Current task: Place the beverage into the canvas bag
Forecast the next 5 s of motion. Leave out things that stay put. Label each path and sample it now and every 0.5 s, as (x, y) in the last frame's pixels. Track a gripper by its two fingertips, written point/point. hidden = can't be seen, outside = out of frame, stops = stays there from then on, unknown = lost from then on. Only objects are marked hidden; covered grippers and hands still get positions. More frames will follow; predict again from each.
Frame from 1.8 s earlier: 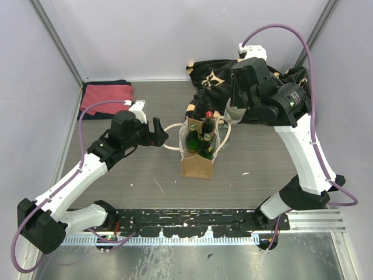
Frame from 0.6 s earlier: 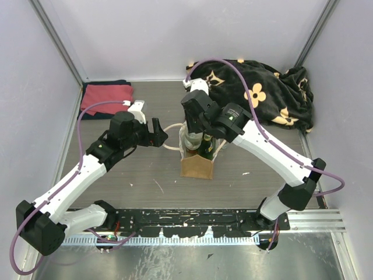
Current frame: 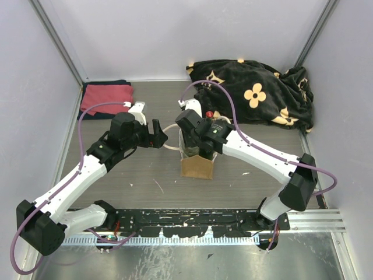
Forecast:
robot's right gripper: (188, 139)/(195, 137) (187, 143)/(194, 141) (187, 144)/(194, 142) (182, 141)/(194, 137) (179, 120)/(195, 117) (228, 101)/(244, 103) (222, 119)/(236, 121) (221, 128)/(233, 129) (223, 131)/(233, 131) (224, 133)/(232, 133) (227, 133)/(234, 132)

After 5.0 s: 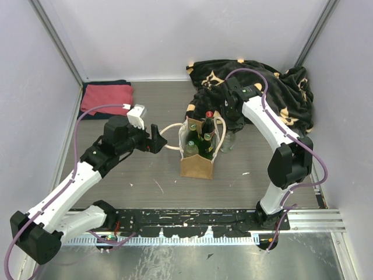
clear glass bottle: (228, 139) (239, 134) (249, 123) (250, 121) (250, 111) (242, 107) (231, 107) (211, 121) (204, 134) (205, 138) (207, 140)
robot's left gripper: (150, 135)/(166, 140) (165, 138)/(177, 156) (182, 148)/(187, 170) (188, 148)/(191, 170) (193, 158)/(193, 175) (193, 167)/(193, 170) stops
robot's right gripper: (227, 133)/(234, 132) (239, 128)/(246, 128) (248, 118)/(256, 119) (249, 118)/(256, 119) (253, 100)/(261, 101) (247, 100)/(255, 101) (240, 98)/(247, 99) (220, 113)/(227, 112) (210, 129)/(217, 128) (209, 132)/(216, 131) (210, 136)/(218, 134)

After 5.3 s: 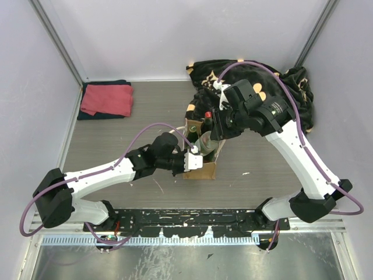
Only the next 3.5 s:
clear glass bottle: (208, 142) (211, 149) (211, 151) (210, 153) hidden (207, 160) stops
robot's left gripper: (195, 168)/(195, 169) (197, 168)/(197, 168) (197, 168)/(197, 168) (196, 168)/(196, 168) (196, 169)/(196, 169) (197, 157)/(198, 173) (185, 139)/(195, 160) (157, 130)/(173, 145)
robot's right gripper: (211, 138)/(219, 136) (214, 145)/(221, 143) (210, 146)/(217, 144) (207, 154)/(214, 151) (205, 159)/(211, 156) (200, 150)/(210, 146) (203, 122)/(228, 119) (247, 123)/(268, 130)

